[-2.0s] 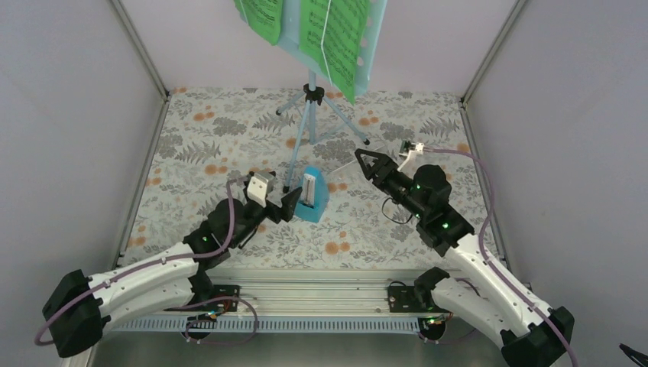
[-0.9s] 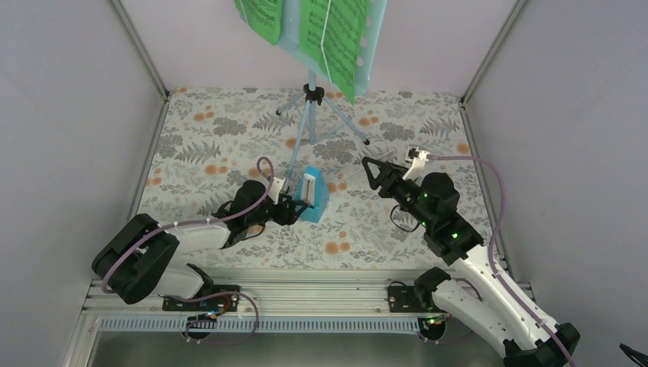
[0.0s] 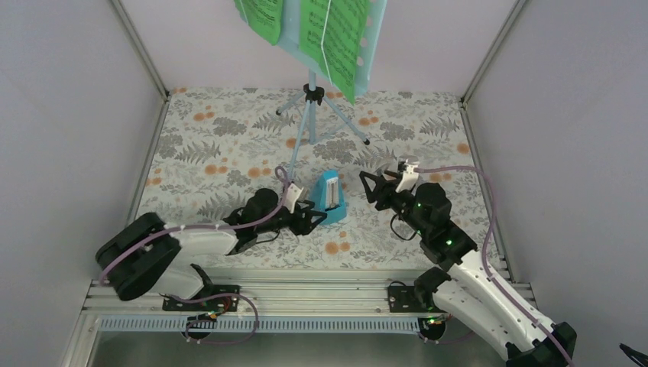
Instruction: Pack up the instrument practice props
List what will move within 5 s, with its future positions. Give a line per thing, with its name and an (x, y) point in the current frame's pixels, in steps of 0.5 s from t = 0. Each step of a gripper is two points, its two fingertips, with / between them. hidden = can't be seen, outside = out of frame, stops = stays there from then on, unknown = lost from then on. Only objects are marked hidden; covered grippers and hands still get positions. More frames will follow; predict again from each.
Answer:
clear plastic metronome cover: (373, 174) (361, 190) (348, 194) (344, 194) (342, 194) stops
robot's left gripper: (314, 204)/(326, 215) (275, 127)/(304, 139) (211, 115)/(247, 118) (203, 122)/(238, 125) stops
robot's right gripper: (362, 173)/(377, 171) (338, 197)/(355, 188) (330, 201)/(347, 192) (326, 201)/(343, 192) stops

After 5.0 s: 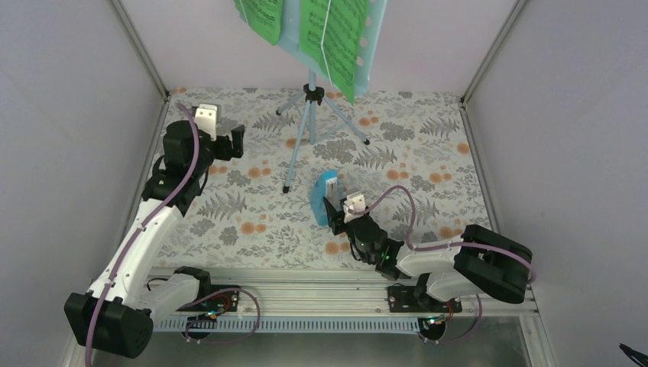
robot's right gripper: (325, 198)/(344, 191) (326, 199)/(345, 192) (325, 199)/(343, 191) (325, 199)/(343, 191) (325, 198)/(343, 190) (325, 197)/(343, 189) (321, 196)/(339, 188) (319, 198)/(339, 188) (317, 201)/(339, 190) (315, 194)/(339, 182) (311, 191)/(340, 175)

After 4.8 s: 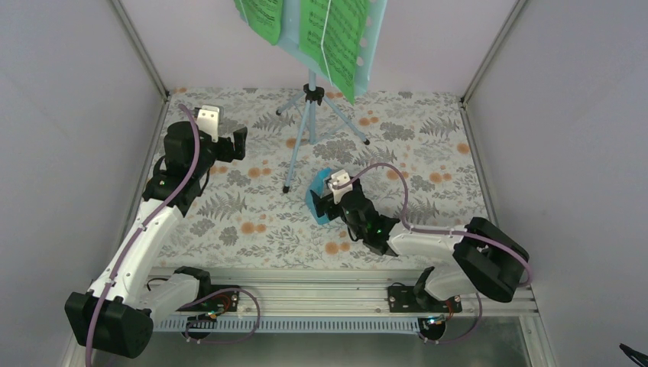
robot's left gripper: (211, 123)/(246, 129) (212, 123)/(246, 130) (238, 124)/(266, 136) (319, 165)/(337, 189) (326, 169)/(338, 187) (327, 170)/(336, 183) (321, 168)/(338, 193) (295, 140)/(319, 160) (275, 157)/(301, 169) (272, 170)/(297, 183) (285, 180)/(305, 199)
robot's right gripper: (312, 191)/(341, 177) (315, 195)/(343, 178) (340, 174)/(370, 163) (369, 155)/(396, 156) (366, 165)/(391, 166) (367, 166)/(391, 167) (364, 171)/(388, 170) (348, 188)/(368, 178) (322, 208)/(346, 196) (318, 197)/(344, 185) (318, 182)/(334, 173)

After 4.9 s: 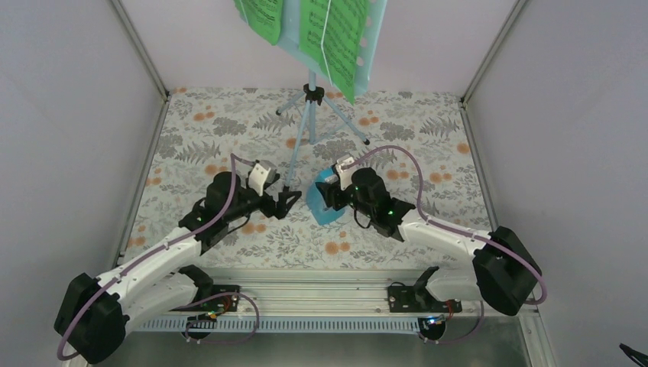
blue metronome: (325, 197) (324, 201) (325, 205) (325, 207) (325, 207) (325, 207) (326, 206) (339, 197) (378, 180) (409, 173) (418, 173)
clear plastic metronome cover: (333, 191) (333, 195) (333, 200) (333, 203) (333, 203) (333, 203) (334, 202) (346, 193) (384, 174) (416, 168) (423, 168)
robot's left gripper: (280, 176)/(301, 193) (296, 201)/(314, 224) (294, 209)/(313, 233) (297, 209)/(314, 232) (301, 207)/(316, 229) (303, 210)/(314, 226) (303, 209)/(315, 227) (291, 191)/(314, 214) (267, 161)/(296, 175) (254, 154)/(284, 163) (235, 113)/(271, 120)
robot's right gripper: (317, 184)/(335, 174) (317, 191)/(329, 179) (316, 197)/(327, 184) (317, 198)/(327, 185) (316, 198)/(327, 185) (316, 198)/(327, 185) (317, 198)/(327, 185) (329, 186)/(343, 177) (379, 157)/(397, 159) (419, 152)/(441, 160) (419, 120)/(451, 130)

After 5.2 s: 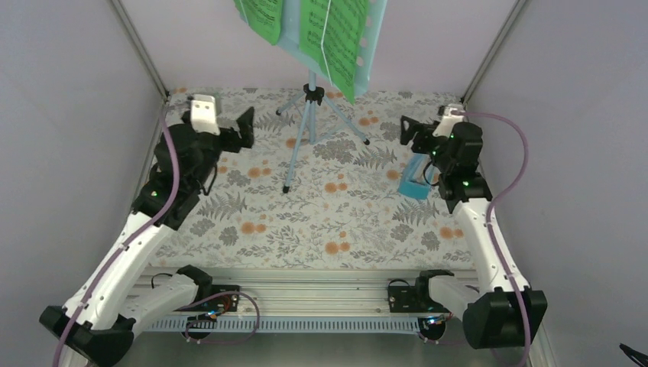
light blue tripod music stand: (316, 71) (316, 71) (314, 72) (309, 76) (306, 90) (311, 99) (313, 101) (313, 101) (321, 95) (327, 86) (328, 83)
green sheet music page: (260, 15) (260, 15) (257, 16) (250, 19) (232, 37) (232, 49) (234, 51) (234, 51) (248, 45) (259, 38) (261, 36)
green sheet music page: (335, 39) (335, 39) (334, 39) (331, 41) (357, 53) (378, 60) (382, 62) (383, 62) (388, 59) (394, 50) (394, 48)
robot's left gripper: (213, 104)/(252, 109) (195, 120)/(232, 123) (195, 119)/(232, 124) (200, 120)/(236, 127) (240, 125)/(265, 140) (279, 152)/(292, 167) (299, 169)/(310, 185) (311, 175)/(321, 185) (324, 175)/(326, 177) (333, 157)/(336, 159) (319, 142)/(337, 152)
robot's right gripper: (401, 118)/(431, 123) (322, 121)/(337, 111) (302, 83)/(313, 75) (302, 78)/(305, 75) (299, 112)/(300, 109) (306, 129)/(305, 124) (315, 140)/(318, 117) (342, 149)/(361, 125) (362, 147)/(388, 132) (365, 151)/(392, 143) (361, 164)/(385, 159)

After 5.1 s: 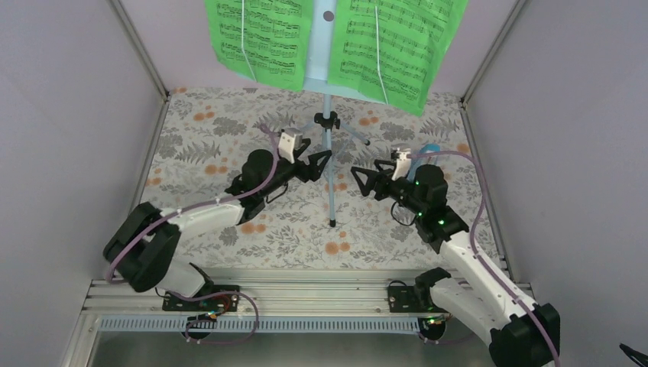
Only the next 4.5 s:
robot's left gripper: (311, 141)/(331, 152) (251, 140)/(274, 147) (204, 71)/(229, 78) (176, 7)/(196, 20) outside/(204, 10) outside/(220, 10) (207, 2)/(220, 20) (207, 4)/(215, 16) (210, 8)/(211, 9) (205, 2)/(205, 2)
robot's right gripper: (352, 169)/(373, 162) (302, 201)/(319, 185) (279, 138)/(300, 119) (235, 78)/(260, 67) (229, 73)/(254, 65) (225, 70)/(250, 62) (226, 67)/(252, 59) (227, 58)/(250, 53) (231, 47)/(241, 45) (236, 42)/(238, 41)

